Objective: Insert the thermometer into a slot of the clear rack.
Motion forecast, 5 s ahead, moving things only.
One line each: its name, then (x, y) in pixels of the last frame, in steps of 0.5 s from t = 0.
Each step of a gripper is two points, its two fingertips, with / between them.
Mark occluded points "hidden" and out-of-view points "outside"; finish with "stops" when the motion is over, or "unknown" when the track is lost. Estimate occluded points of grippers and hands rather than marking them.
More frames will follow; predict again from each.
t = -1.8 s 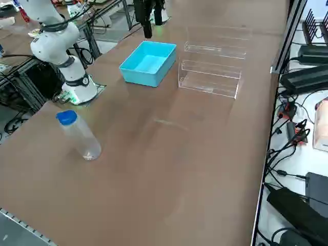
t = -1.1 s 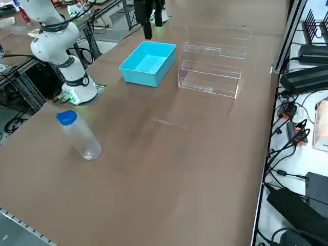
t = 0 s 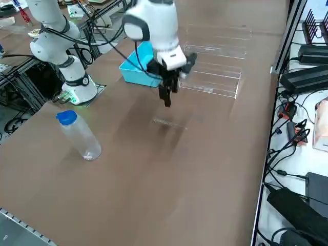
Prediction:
clear glass thermometer: (170, 124) (170, 124) (170, 124) (170, 124) (170, 124) (170, 124) (173, 119) (178, 111) (188, 93) (199, 71) (203, 68)
gripper: (168, 106)/(175, 93) (167, 123)/(174, 110) (167, 127)/(174, 114) (168, 129)/(177, 118) (169, 131)/(177, 120) (170, 130)/(176, 123) (173, 128)/(175, 125) (178, 120)/(180, 117) (187, 95)/(189, 92) (199, 75)/(201, 73) (207, 71)/(209, 69)

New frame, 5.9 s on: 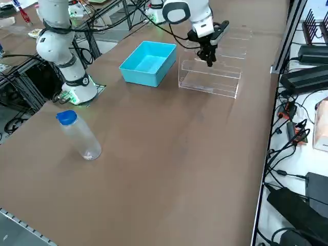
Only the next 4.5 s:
clear glass thermometer: (211, 62) (210, 64) (210, 65) (209, 66) (209, 67) (209, 68) stops
gripper: (211, 65)/(214, 63) (211, 67)/(213, 64) (210, 68)/(212, 65) (210, 68)/(212, 66) (210, 68)/(212, 66) (208, 72)/(214, 63) (207, 71)/(214, 63) (198, 69)/(204, 60) (180, 61)/(189, 49) (166, 49)/(177, 37)

